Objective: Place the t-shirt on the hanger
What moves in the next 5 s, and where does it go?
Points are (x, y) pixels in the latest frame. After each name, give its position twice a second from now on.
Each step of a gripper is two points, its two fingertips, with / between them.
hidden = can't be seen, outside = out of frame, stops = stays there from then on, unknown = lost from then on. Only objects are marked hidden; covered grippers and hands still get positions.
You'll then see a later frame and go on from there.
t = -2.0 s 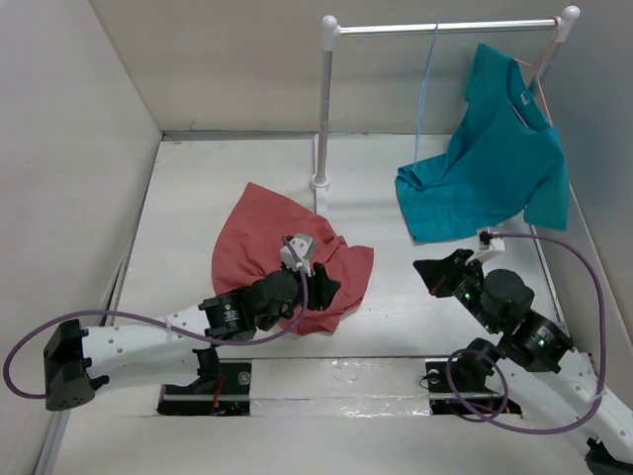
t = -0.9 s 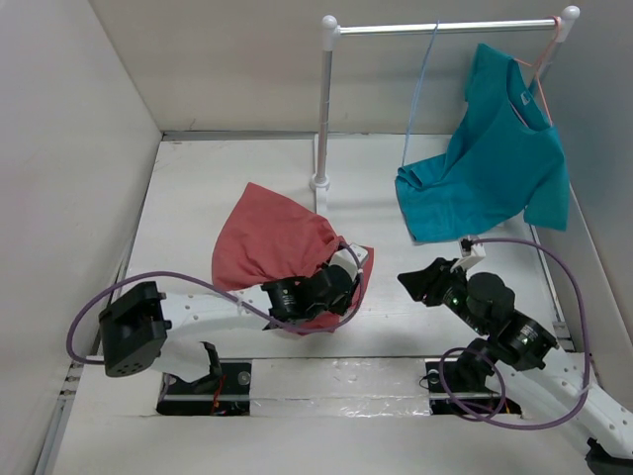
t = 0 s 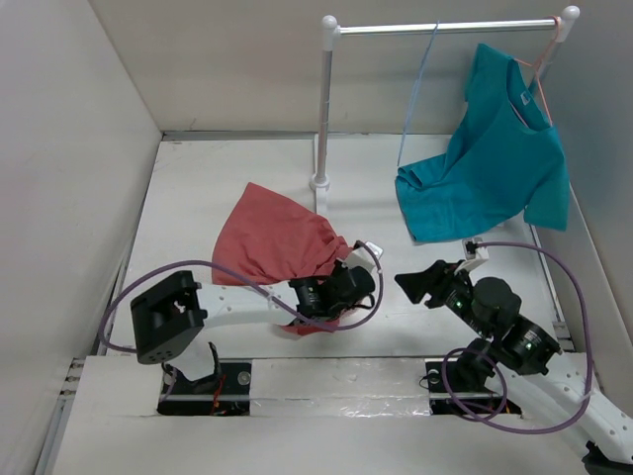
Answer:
robot's left gripper: (349, 280)/(352, 281) (326, 265)/(334, 268) (285, 272)/(301, 271) (280, 275)/(296, 272) (290, 283)/(303, 282) (298, 277)/(312, 277) (308, 264)/(318, 265) (317, 261)/(328, 262) (319, 261)/(330, 262) (324, 251)/(327, 251) (289, 233)/(293, 232)
robot's right gripper: (395, 276)/(409, 275) (365, 295)/(377, 293) (344, 288)/(353, 286) (348, 253)/(348, 253) (357, 195)/(357, 195) (356, 199)/(357, 199) (344, 301)/(350, 298) (329, 313)/(341, 309) (328, 316)/(330, 315) (347, 303)/(347, 303) (341, 289)/(341, 289)

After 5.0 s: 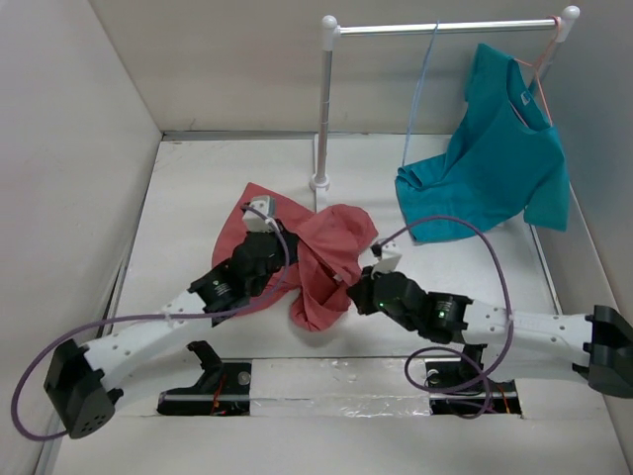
red t-shirt: (290, 258) (267, 273) (277, 293) (278, 294) (278, 292) stops
light blue wire hanger: (417, 93) (420, 93) (415, 93) (418, 93) (418, 94) (420, 95) (425, 97) (434, 105) (429, 136) (395, 235) (386, 296)
robot's left gripper: (294, 235)/(297, 234) (237, 181)/(241, 180) (316, 234)/(320, 234) (332, 231)/(335, 231) (339, 244)/(342, 244) (333, 256)/(336, 257) (334, 256)/(337, 257) (335, 255)/(338, 256) (335, 237)/(339, 238) (315, 218)/(319, 218) (309, 209)/(312, 209)
robot's right gripper: (347, 290)/(347, 290) (299, 267)/(299, 267) (367, 288)/(367, 288) (378, 238)/(378, 238) (419, 101)/(446, 110) (420, 68)/(439, 75) (419, 81)/(421, 82) (433, 80)/(433, 80) (422, 129)/(422, 129) (413, 247)/(413, 247) (400, 297)/(400, 297)

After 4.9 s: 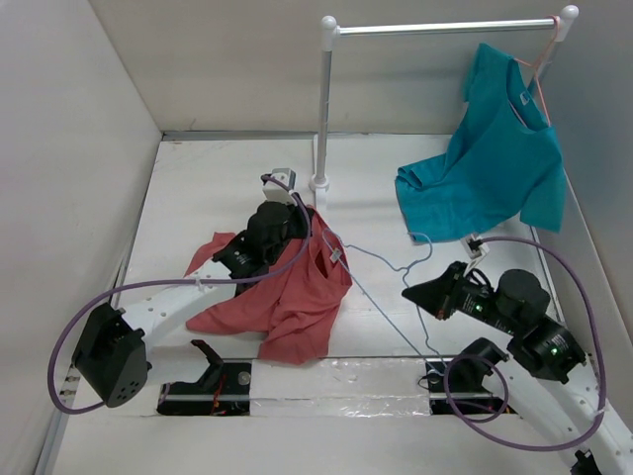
red t-shirt: (279, 288) (279, 288) (279, 288) (275, 283) (280, 266) (283, 256) (283, 255) (282, 256) stops
light blue wire hanger: (388, 294) (379, 303) (355, 270) (315, 242) (318, 222) (320, 208) (320, 207) (318, 211) (309, 208) (306, 205) (301, 202)
robot's left gripper: (309, 209)/(313, 209) (310, 210)/(314, 210) (318, 218)/(322, 218) (317, 217)/(320, 218) (316, 222)/(320, 222) (311, 223)/(321, 225) (294, 194)/(308, 196) (312, 185)/(332, 183) (319, 188)/(328, 187) (317, 191)/(320, 191) (310, 188)/(314, 188)
robot's right gripper: (402, 292)/(402, 292) (389, 298)/(389, 298) (359, 270)/(359, 270) (316, 245)/(316, 245) (318, 221)/(318, 221) (333, 217)/(333, 217) (332, 220)/(332, 220) (328, 225)/(328, 225) (311, 229)/(311, 229) (307, 238)/(314, 233) (336, 277)/(336, 277)

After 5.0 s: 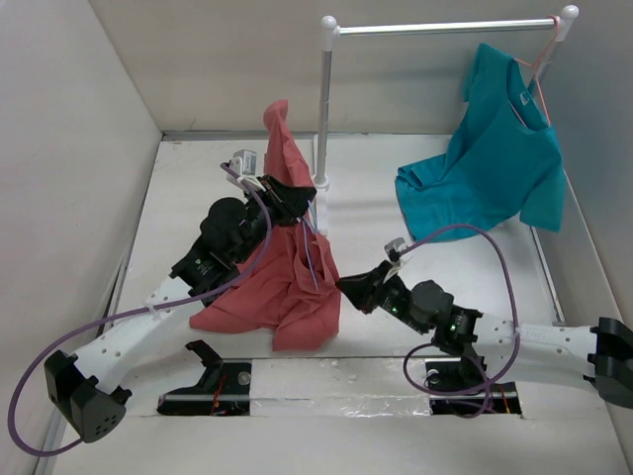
red t-shirt: (278, 259) (279, 260) (278, 261) (276, 262) (276, 269) (280, 279) (283, 287) (284, 287) (285, 286) (286, 288) (284, 291)
light blue wire hanger: (301, 202) (303, 204) (304, 206) (306, 208) (307, 221) (308, 236) (309, 249) (311, 249) (313, 249) (315, 253) (319, 254)
robot's left gripper: (311, 188)/(314, 188) (314, 190)/(317, 189) (314, 183)/(317, 183) (317, 176)/(321, 176) (319, 202)/(322, 201) (318, 228)/(320, 227) (321, 231)/(323, 231) (323, 234)/(325, 233) (326, 234)/(328, 233) (330, 240)/(331, 239) (333, 243)/(335, 242)
robot's right gripper: (335, 281)/(338, 279) (324, 284)/(333, 279) (323, 293)/(323, 293) (317, 326)/(317, 326) (298, 295)/(298, 295) (310, 299)/(322, 291) (309, 283)/(322, 275) (311, 276)/(311, 276) (323, 241)/(323, 241) (323, 234)/(323, 234) (321, 218)/(334, 216)

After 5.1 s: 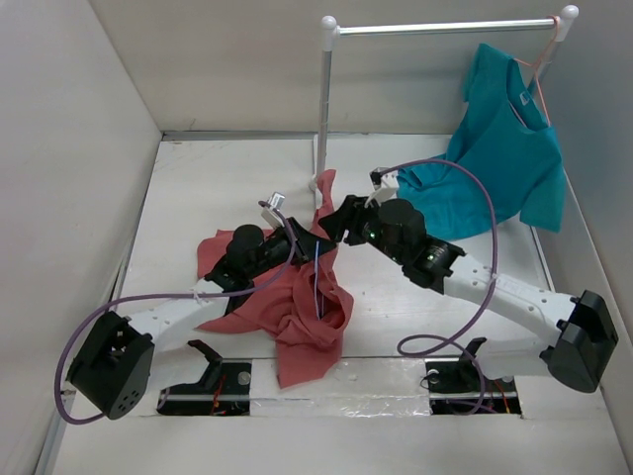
red t-shirt: (284, 292) (285, 291) (285, 290) (281, 269) (279, 265) (281, 273) (282, 280) stops
light blue wire hanger: (319, 254) (318, 252) (317, 250) (313, 225) (310, 221) (309, 234) (308, 245) (309, 248) (311, 251) (315, 248) (320, 246)
robot's left gripper: (333, 244)/(335, 243) (330, 242)/(332, 241) (329, 240)/(331, 239) (328, 205)/(329, 204) (321, 204)/(322, 202) (311, 205)/(313, 204) (321, 227)/(323, 225) (321, 232)/(322, 230) (321, 231)/(322, 228) (319, 228)/(320, 226) (312, 225)/(318, 217)
robot's right gripper: (321, 219)/(336, 218) (345, 274)/(345, 274) (338, 316)/(346, 312) (313, 261)/(313, 261) (315, 229)/(315, 229) (333, 240)/(333, 240) (310, 240)/(310, 240) (311, 240)/(330, 232) (301, 288)/(315, 279) (307, 281)/(310, 280) (319, 279)/(319, 279)

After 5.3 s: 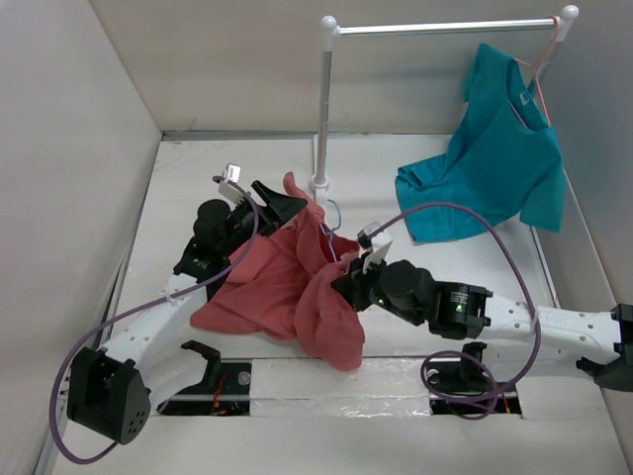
red t-shirt: (286, 280) (288, 282) (290, 282) (291, 283) (292, 283) (293, 282) (294, 280) (295, 277) (302, 273) (310, 270) (316, 269)
light blue wire hanger: (323, 244) (328, 248) (326, 249) (323, 249) (322, 249) (321, 249) (326, 242) (336, 230) (347, 223) (357, 219) (362, 218)
robot's left gripper: (293, 209)/(305, 200) (301, 209)/(313, 203) (313, 214)/(322, 208) (326, 218)/(327, 216) (323, 218)/(325, 216) (322, 220)/(324, 218) (317, 218)/(319, 216) (296, 190)/(312, 182) (272, 174)/(280, 172) (283, 164)/(302, 164) (297, 159)/(300, 160)
robot's right gripper: (333, 281)/(333, 281) (338, 282)/(338, 282) (332, 279)/(332, 279) (326, 285)/(326, 285) (332, 288)/(350, 277) (312, 275)/(328, 266) (311, 261)/(311, 261) (338, 241)/(338, 241) (359, 234)/(359, 234) (376, 232)/(376, 232) (380, 231)/(380, 231)

